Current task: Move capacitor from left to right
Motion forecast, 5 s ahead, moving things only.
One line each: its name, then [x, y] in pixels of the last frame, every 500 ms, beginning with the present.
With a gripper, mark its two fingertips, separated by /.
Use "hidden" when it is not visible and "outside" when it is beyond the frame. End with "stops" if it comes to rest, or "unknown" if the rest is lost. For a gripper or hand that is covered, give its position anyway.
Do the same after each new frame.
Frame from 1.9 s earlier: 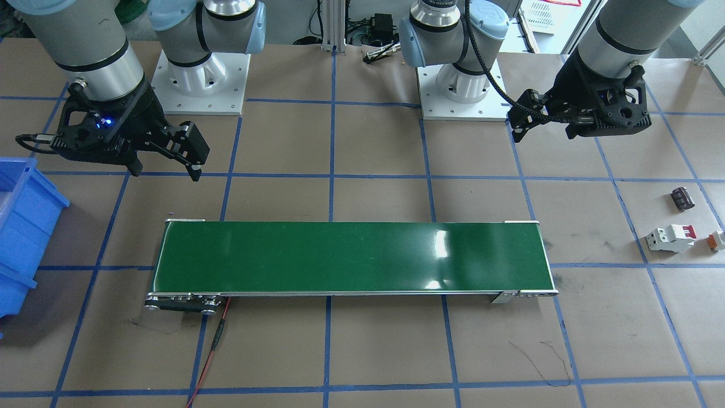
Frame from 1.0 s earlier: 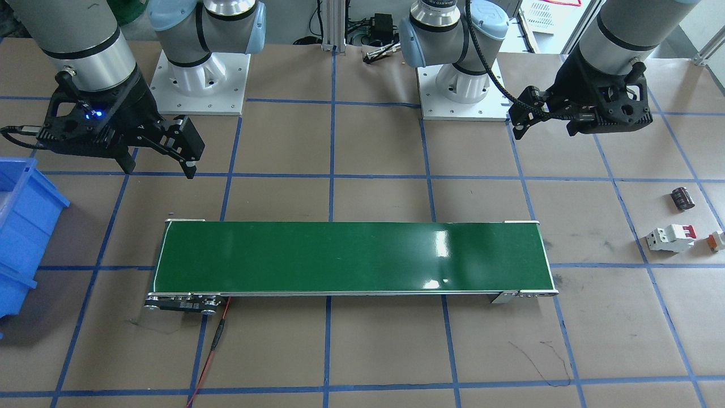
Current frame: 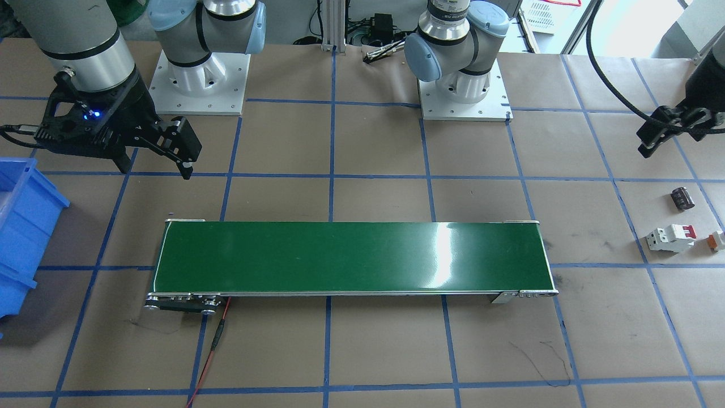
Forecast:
dark brown capacitor: [682, 198] [682, 198] [682, 198] [682, 198] [682, 198] [682, 198] [682, 198] [682, 198] [682, 198] [683, 198] [697, 186]
robot's left gripper: [691, 139]/[644, 154] outside/[713, 157] outside/[718, 173] outside/[710, 174] outside/[697, 176] [724, 185]/[690, 189] [707, 195]/[675, 199] [702, 200]/[671, 204] [699, 201]/[670, 204] [687, 204]/[674, 205] [693, 198]/[681, 199]

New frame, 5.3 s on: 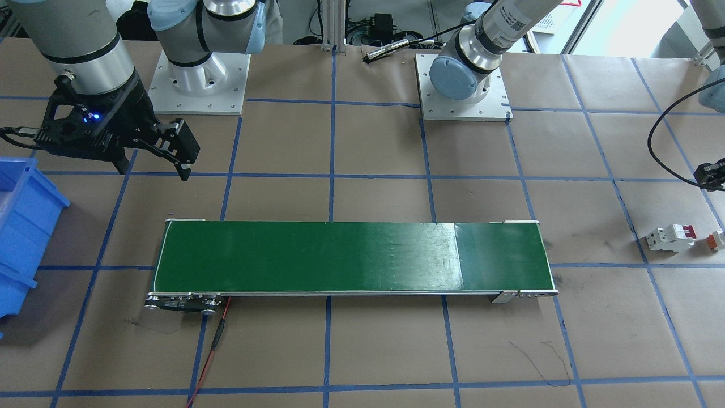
dark brown capacitor: [707, 178] [680, 190] [619, 207] [548, 226] [520, 252] [500, 262] [489, 257] [491, 252] [479, 249] [459, 249] [433, 251]
robot's left gripper: [714, 184]/[700, 187] [698, 194]/[682, 198] [628, 211]/[612, 216] [555, 231]/[541, 235] [518, 264]/[504, 269] [508, 273]/[495, 277] [500, 262]/[486, 266] [499, 245]/[481, 250] [540, 233]/[497, 246] [561, 226]/[515, 240] [572, 221]/[527, 236]
robot's right gripper: [185, 177]/[130, 171] [185, 177]/[129, 171] [185, 177]/[129, 171] [184, 177]/[129, 171] [185, 177]/[129, 171] [185, 177]/[129, 171] [185, 177]/[130, 171] [185, 177]/[129, 171] [187, 177]/[131, 171] [192, 181]/[138, 176] [217, 182]/[166, 183]

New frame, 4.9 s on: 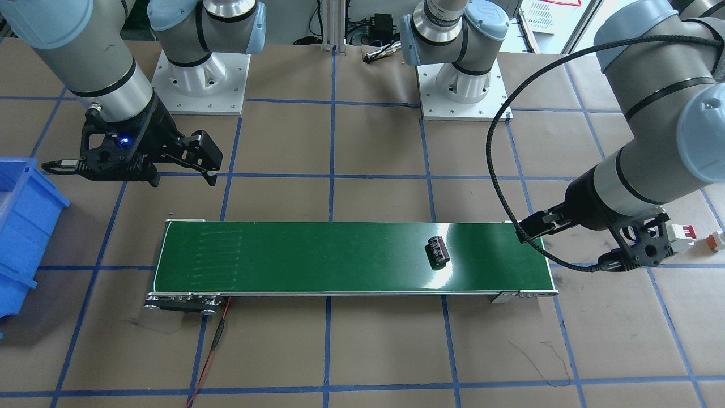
dark brown capacitor: [437, 252] [422, 250] [407, 249] [392, 248] [379, 247] [359, 247] [338, 247] [319, 247] [302, 247] [282, 247] [263, 247]
robot's left gripper: [567, 222]/[522, 237] [622, 198]/[579, 217] [663, 156]/[619, 178] [668, 146]/[623, 168] [667, 145]/[622, 166] [672, 155]/[627, 177] [614, 165]/[565, 181] [587, 182]/[532, 189] stops
robot's right gripper: [212, 181]/[160, 182] [221, 189]/[171, 192] [223, 207]/[174, 212] [226, 217]/[177, 222] [229, 230]/[182, 234] [233, 243]/[187, 243] [248, 242]/[207, 242] [267, 236]/[224, 238] [274, 234]/[233, 236] [277, 236]/[237, 239] [277, 239]/[239, 241]

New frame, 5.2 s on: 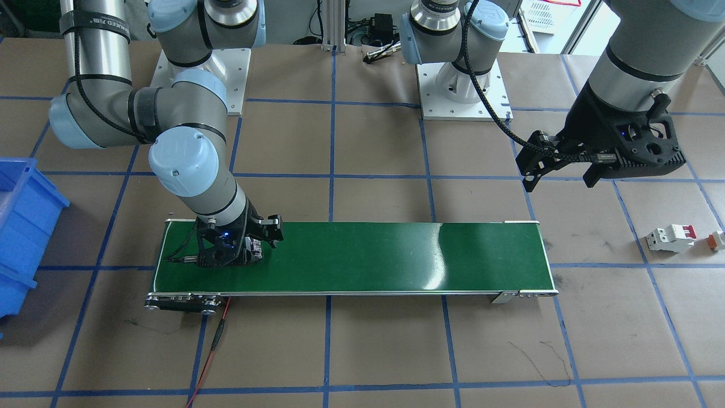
dark brown capacitor: [254, 247] [225, 242] [195, 237] [124, 226] [16, 210] hidden hidden hidden hidden hidden hidden
robot's right gripper: [274, 242]/[240, 244] [258, 248]/[239, 249] [226, 247]/[210, 247] [143, 226]/[124, 224] [26, 214]/[6, 211] outside outside outside outside outside outside

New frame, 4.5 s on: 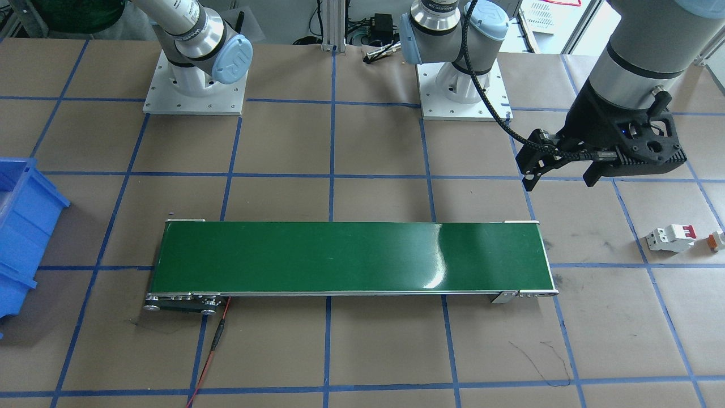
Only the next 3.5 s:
robot's right gripper: outside outside outside outside [24, 190]/outside [114, 188]/[59, 175] [184, 183]/[130, 171] [192, 182]/[138, 172]

